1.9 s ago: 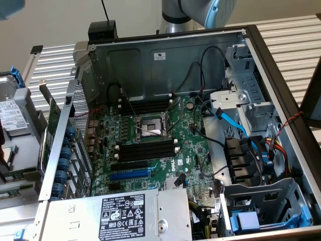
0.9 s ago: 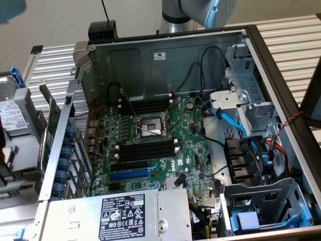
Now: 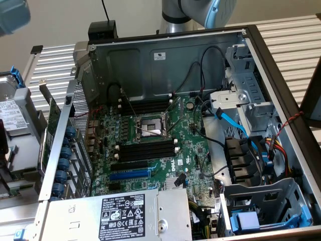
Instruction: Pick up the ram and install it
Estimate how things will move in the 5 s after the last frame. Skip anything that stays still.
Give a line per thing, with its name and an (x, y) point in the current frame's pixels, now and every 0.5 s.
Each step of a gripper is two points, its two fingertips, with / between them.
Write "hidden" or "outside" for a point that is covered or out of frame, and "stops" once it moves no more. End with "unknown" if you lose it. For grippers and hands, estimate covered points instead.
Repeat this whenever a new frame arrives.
black robot gripper: (9, 189)/(12, 177) (10, 191)/(13, 179) (11, 193)/(14, 180) (12, 194)/(15, 182) (12, 195)/(15, 183) (13, 195)/(16, 183) stops

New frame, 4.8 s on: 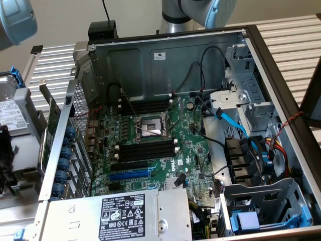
green RAM stick: (5, 193) (5, 193) (5, 193) (5, 193) (5, 192) (5, 190) (5, 189) (5, 187) (5, 185) (5, 183) (5, 180)
black robot gripper: (14, 195)/(16, 185) (14, 192)/(15, 187) (14, 191)/(15, 188) (14, 191)/(15, 188) (13, 190)/(14, 187) (11, 188)/(12, 185) (10, 187)/(11, 184) (9, 185)/(10, 182) (7, 182)/(8, 179) (5, 180)/(6, 177) (3, 177)/(4, 175)

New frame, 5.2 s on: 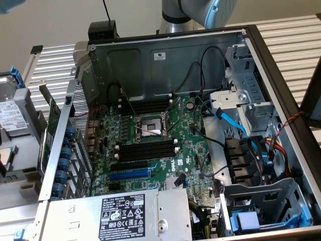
green RAM stick: (5, 178) (4, 173) (4, 167) (3, 162) (2, 157) (2, 153) hidden hidden hidden hidden hidden

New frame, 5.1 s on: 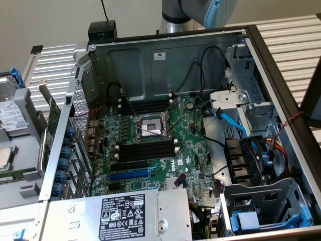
green RAM stick: hidden hidden (2, 110) (3, 108) (5, 106) (6, 105) (10, 104) (18, 103) (28, 102) (40, 100) (52, 99)
black robot gripper: outside outside outside outside outside (1, 102)/(2, 99) (10, 102)/(11, 99) (23, 100)/(24, 97) (35, 99)/(36, 96) (48, 97)/(49, 94) (61, 96)/(61, 93)

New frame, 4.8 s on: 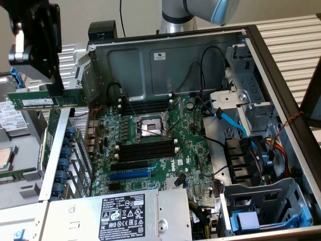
green RAM stick: (48, 99) (60, 98) (71, 97) (82, 96) (92, 95) (101, 94) (112, 93) (124, 92) (130, 91) (133, 90) (133, 88)
black robot gripper: (56, 96)/(56, 93) (68, 95)/(68, 92) (80, 94)/(80, 91) (91, 93)/(91, 90) (101, 92)/(102, 89) (111, 91)/(112, 88) (123, 90)/(123, 87) (135, 88)/(135, 85) (141, 87)/(141, 84) (144, 87)/(144, 84) (144, 85)/(144, 82)

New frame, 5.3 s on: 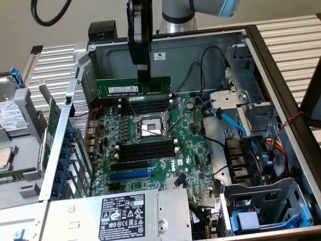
green RAM stick: (133, 87) (136, 83) (141, 79) (143, 76) (143, 73) (143, 70) (143, 69) (143, 69) (142, 70) (141, 69) (140, 67)
black robot gripper: (144, 84)/(144, 81) (147, 80)/(147, 77) (152, 76)/(152, 73) (154, 73)/(154, 70) (154, 70)/(154, 67) (154, 67)/(154, 64) (153, 66)/(153, 63) (153, 66)/(153, 63) (152, 66)/(152, 63) (151, 66)/(151, 63) (150, 64)/(150, 61)

